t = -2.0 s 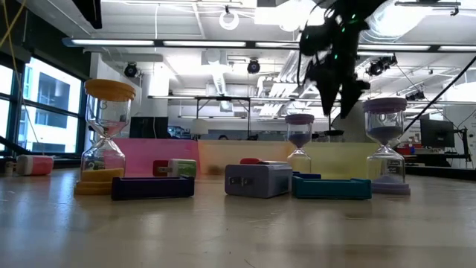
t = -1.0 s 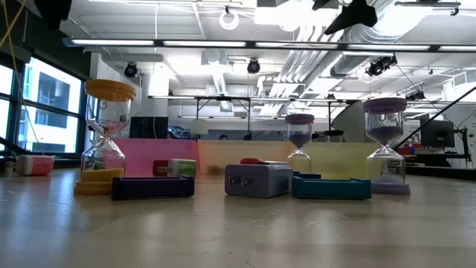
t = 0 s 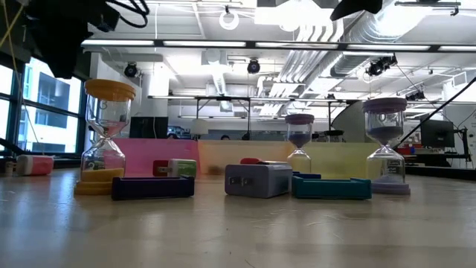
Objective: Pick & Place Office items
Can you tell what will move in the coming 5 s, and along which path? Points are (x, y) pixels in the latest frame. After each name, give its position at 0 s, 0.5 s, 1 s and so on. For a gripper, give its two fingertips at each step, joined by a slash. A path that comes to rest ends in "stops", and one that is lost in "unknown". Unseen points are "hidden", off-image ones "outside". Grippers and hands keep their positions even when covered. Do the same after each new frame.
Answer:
pink and white charger: (35, 165) (35, 165) (35, 165) (35, 165) (35, 165) (35, 165) (34, 165) (35, 165) (33, 162) (77, 103) (138, 70)
robot's left gripper: (62, 79)/(71, 80) (72, 86)/(84, 88) (80, 88)/(91, 94) (50, 121)/(63, 124) (44, 138)/(57, 142) (34, 156)/(47, 161) (32, 164)/(45, 168) (41, 164)/(46, 167) (36, 163)/(42, 165) (93, 103)/(98, 99) (145, 73)/(148, 70)
robot's right gripper: outside/(330, 20) (319, 3)/(327, 25) (315, 14)/(325, 32) (312, 24)/(321, 39) (307, 28)/(317, 45) stops

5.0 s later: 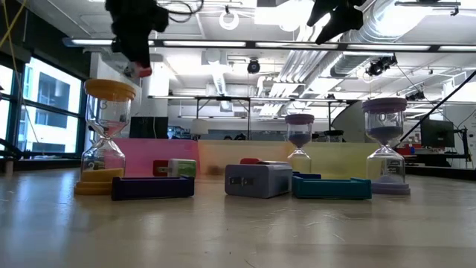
pink and white charger: (138, 70) (151, 105) (154, 130) hidden hidden hidden hidden hidden hidden hidden hidden
robot's left gripper: (145, 73)/(148, 70) (152, 113)/(154, 110) (161, 132)/(163, 130) (157, 151)/(159, 150) (154, 154)/(157, 153) (152, 154)/(158, 153) (146, 141)/(153, 142) (164, 100)/(167, 89) (161, 102)/(168, 87) (153, 117)/(177, 110) (150, 150)/(176, 147)
robot's right gripper: (308, 27)/(316, 44) (309, 28)/(317, 45) (308, 42)/(317, 57) (303, 43)/(312, 58) (303, 43)/(312, 58) (302, 42)/(311, 57) (302, 41)/(311, 57) (304, 43)/(312, 58) (305, 39)/(312, 57) (306, 33)/(313, 54) (307, 30)/(315, 52)

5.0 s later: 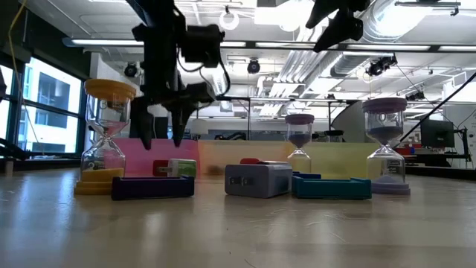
robot's left gripper: (150, 150)/(176, 147) (158, 154)/(184, 151) (163, 154)/(188, 151) (163, 154)/(188, 148) (160, 154)/(185, 149) (161, 153)/(185, 148) (162, 152)/(183, 145) (159, 153)/(181, 147) (159, 153)/(181, 146) (159, 153)/(181, 146) (154, 155)/(185, 145)

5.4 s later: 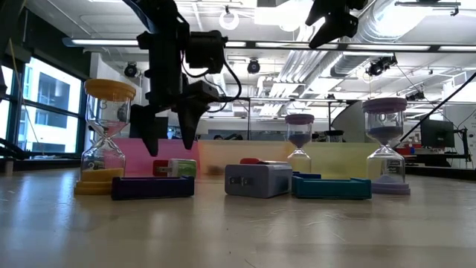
red charger: (164, 168) (164, 168) (164, 168) (164, 168) (162, 168) (160, 168) (164, 146) (172, 97) (180, 110) (186, 134) (190, 135)
robot's left gripper: (155, 155)/(187, 149) (152, 155)/(190, 151) (144, 172)/(181, 173) (144, 176)/(181, 178) (146, 177)/(183, 177) (152, 176)/(172, 177) (156, 156)/(175, 154) (168, 101)/(186, 92) (164, 113)/(179, 107) (184, 143)/(198, 137) (177, 138)/(191, 135)
robot's right gripper: (306, 26)/(310, 48) (311, 31)/(315, 51) (314, 33)/(317, 53) (314, 32)/(317, 53) (314, 32)/(317, 53) (314, 32)/(317, 53) (314, 31)/(318, 52) (315, 30)/(318, 52) (314, 29)/(317, 51) (310, 34)/(316, 53) (311, 35)/(317, 54)

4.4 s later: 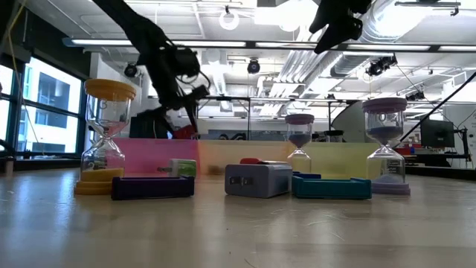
robot's left gripper: (181, 139)/(195, 132) (181, 138)/(195, 134) (177, 151)/(191, 148) (180, 156)/(196, 153) (183, 160)/(198, 157) (185, 160)/(200, 156) (185, 153)/(203, 146) (183, 94)/(196, 81) (165, 37)/(172, 12) (145, 8)/outside outside
robot's right gripper: (310, 34)/(316, 53) (311, 35)/(317, 54) (311, 36)/(316, 54) (311, 36)/(316, 54) (309, 35)/(316, 54) (308, 34)/(315, 53) (306, 32)/(313, 52) (305, 29)/(311, 50) (338, 19)/(343, 50) outside/(381, 13) outside/(382, 31)

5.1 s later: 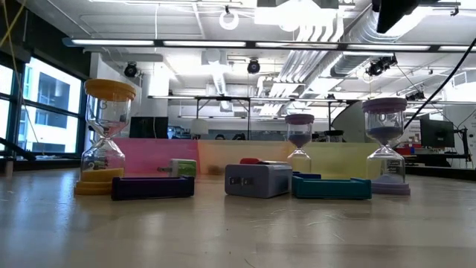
purple hourglass: (386, 146) (386, 146) (386, 146) (386, 146) (386, 146) (386, 146) (389, 138) (406, 94) (368, 64) (353, 73) (341, 88)
robot's left gripper: outside outside outside outside outside outside outside outside outside outside (159, 15)/outside
robot's right gripper: outside/(383, 33) (371, 47)/(378, 70) (376, 81)/(387, 96) (376, 114)/(387, 120) (374, 115)/(384, 120) (384, 137)/(393, 138) (390, 139)/(395, 140) (413, 93)/(417, 95) (370, 54)/(377, 57) (355, 76)/(361, 75) (340, 90)/(346, 90)

